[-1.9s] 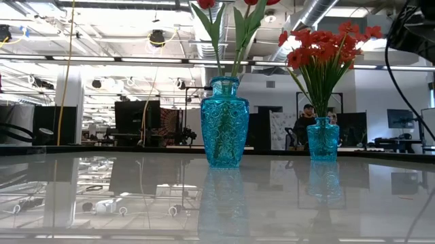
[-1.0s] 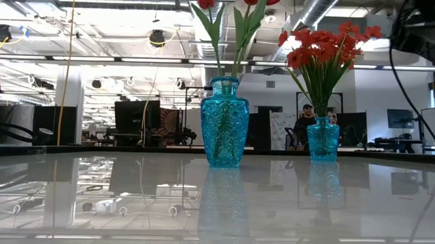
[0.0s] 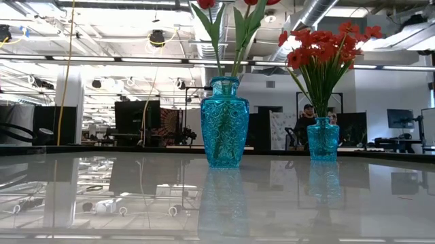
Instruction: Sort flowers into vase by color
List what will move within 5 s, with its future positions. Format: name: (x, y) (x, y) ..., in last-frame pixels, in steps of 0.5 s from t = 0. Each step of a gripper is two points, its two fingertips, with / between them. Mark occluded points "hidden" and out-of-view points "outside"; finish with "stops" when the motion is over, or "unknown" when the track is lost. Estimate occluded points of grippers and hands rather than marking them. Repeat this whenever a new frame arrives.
robot's left gripper: outside outside outside outside outside outside outside (145, 31)/(144, 17) (127, 49)/(123, 38) (116, 75)/(114, 66) (113, 82)/(111, 74)
robot's right gripper: outside outside outside outside (364, 29)/(364, 29) (351, 47)/(351, 47) (349, 69)/(349, 70) (345, 72)/(345, 72) (340, 75)/(340, 75) stops

